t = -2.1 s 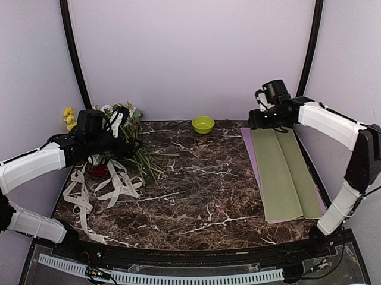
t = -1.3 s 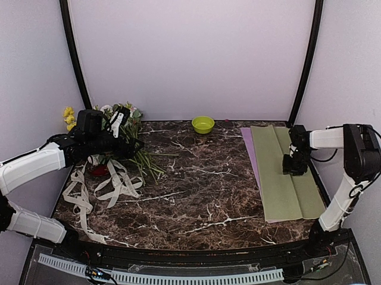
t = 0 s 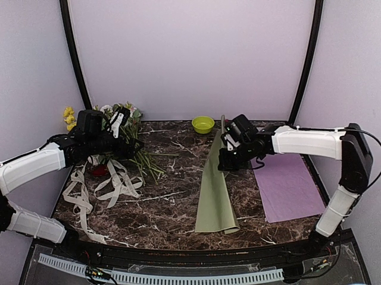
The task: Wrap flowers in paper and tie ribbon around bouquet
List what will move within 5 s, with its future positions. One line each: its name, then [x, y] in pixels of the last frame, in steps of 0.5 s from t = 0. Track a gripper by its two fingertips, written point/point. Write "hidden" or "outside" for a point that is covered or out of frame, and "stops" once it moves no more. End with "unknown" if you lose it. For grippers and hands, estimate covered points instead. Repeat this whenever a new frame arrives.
green and peach wrapping paper: [216, 181] [202, 176] [199, 175] [200, 174] [206, 170] [208, 175] [205, 180] [204, 181] [204, 181] [205, 179] [208, 171]
robot's left gripper: [127, 137]/[144, 145] [154, 160]/[159, 179] [180, 196]/[175, 226] [183, 195]/[183, 219] [184, 200]/[184, 201] [170, 206]/[170, 206] [165, 216]/[165, 217] [163, 217]/[163, 217] [163, 217]/[163, 217] [163, 215]/[163, 216] [178, 191]/[178, 191]
robot's right gripper: [218, 168]/[219, 168] [204, 161]/[205, 161] [203, 160]/[204, 160] [203, 160]/[203, 160] [205, 158]/[210, 159] [245, 139]/[260, 144] [235, 146]/[248, 151] [225, 152]/[235, 159] [223, 174]/[232, 183] [213, 176]/[221, 187] [232, 162]/[242, 171]

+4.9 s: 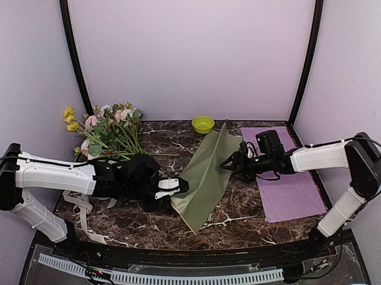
green and peach wrapping paper: [208, 175] [208, 160] [209, 145] [210, 137] [211, 135] [213, 134] [215, 132] [215, 139] [214, 146] [214, 149] [216, 140]
robot's left gripper: [172, 199]/[172, 200] [179, 188]/[180, 188] [189, 157]/[190, 157] [195, 146]/[195, 146] [195, 148]/[195, 149] [199, 145]/[199, 146] [207, 134]/[207, 134] [192, 143]/[192, 143] [189, 146]/[189, 147] [189, 149]/[190, 150] [189, 152]/[189, 152]
robot's right gripper: [221, 167]/[231, 176] [240, 179]/[253, 186] [231, 168]/[241, 184] [231, 141]/[229, 163] [230, 124]/[224, 144] [235, 135]/[230, 158] [231, 135]/[225, 158] [239, 123]/[253, 134] [209, 179]/[224, 164] [211, 164]/[228, 152] [235, 150]/[236, 149]

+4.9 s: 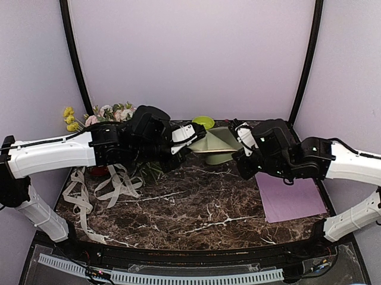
green and peach wrapping paper: [215, 144] [223, 110] [213, 165] [210, 168] [210, 166] [210, 165] stops
robot's left gripper: [189, 151]/[189, 152] [195, 113]/[196, 113] [172, 180]/[172, 180] [158, 177]/[158, 206] [166, 177]/[168, 191] [168, 177]/[172, 190] [172, 183]/[176, 197] [173, 184]/[175, 194] [170, 178]/[173, 190] [167, 172]/[170, 183] [170, 176]/[174, 188]
robot's right gripper: [232, 156]/[233, 155] [247, 91]/[247, 91] [227, 164]/[227, 164] [224, 194]/[224, 194] [217, 192]/[217, 192] [217, 190]/[217, 190] [218, 189]/[218, 189] [217, 188]/[217, 187] [217, 187]/[217, 186] stops

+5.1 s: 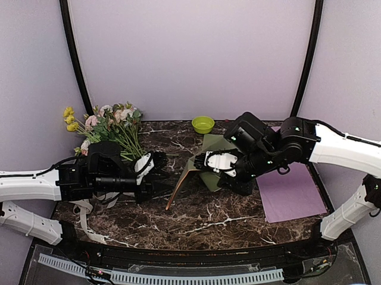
green and peach wrapping paper: [210, 163] [210, 163] [210, 163] [210, 161] [211, 160] [213, 160] [216, 163] [217, 173] [212, 180] [206, 186] [211, 181]
robot's left gripper: [171, 177]/[174, 187] [173, 178]/[176, 192] [175, 180]/[178, 189] [172, 173]/[175, 182] [169, 167]/[173, 175] [170, 162]/[175, 172] [179, 171]/[180, 174] [178, 178]/[178, 178] [175, 199]/[175, 199] [163, 213]/[163, 213] [178, 201]/[178, 201]
robot's right gripper: [219, 185]/[219, 185] [219, 184]/[219, 184] [219, 184]/[219, 184] [219, 185]/[219, 184] [219, 186]/[219, 185] [218, 186]/[219, 185] [218, 187]/[218, 187] [231, 171]/[240, 147] [214, 164]/[229, 150] [230, 173]/[246, 166] [236, 174]/[249, 170]

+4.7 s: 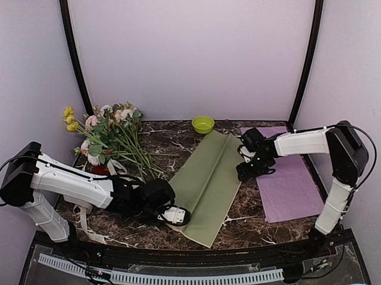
green and peach wrapping paper: [207, 186] [215, 176] [206, 173] [197, 170] [188, 169] [179, 172] [173, 176] [178, 176] [184, 175] [191, 176] [195, 179]
robot's left gripper: [167, 209]/[167, 210] [182, 195]/[182, 196] [187, 182]/[187, 183] [166, 165]/[166, 165] [140, 164]/[140, 164] [126, 175]/[126, 174] [123, 179]/[123, 179] [114, 178]/[127, 169] [123, 159]/[138, 159] [145, 158]/[157, 171] [159, 154]/[167, 176]
robot's right gripper: [238, 179]/[253, 173] [223, 176]/[232, 176] [237, 169]/[249, 179] [256, 145]/[266, 154] [256, 147]/[264, 152] [207, 163]/[215, 160] [200, 185]/[207, 181] [209, 186]/[217, 181] [216, 187]/[223, 182] [221, 186]/[228, 182] [221, 186]/[228, 182]

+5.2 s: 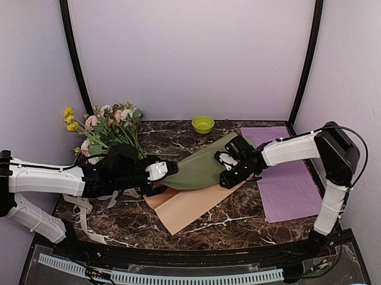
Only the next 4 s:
green and peach wrapping paper: [196, 180] [191, 174] [186, 168] [188, 174] [191, 181] [192, 184] [203, 180] [210, 182] [215, 187]
purple tissue sheet: [282, 173] [282, 173] [282, 173] [283, 174] [284, 175] [285, 175] [285, 175] [289, 175] [294, 175]
robot's left gripper: [167, 164]/[172, 185] [173, 172]/[173, 172] [136, 149]/[136, 149] [124, 164]/[124, 164] [123, 163]/[123, 163] [130, 171]/[130, 171] [140, 170]/[140, 170] [146, 172]/[147, 172] [155, 177]/[155, 177]
robot's right gripper: [221, 185]/[228, 182] [226, 187]/[232, 184] [238, 179]/[246, 176] [235, 164]/[244, 162] [251, 175]/[260, 172] [263, 187]/[273, 184] [250, 164]/[259, 162] [271, 177]/[273, 177] [291, 178]/[293, 179]

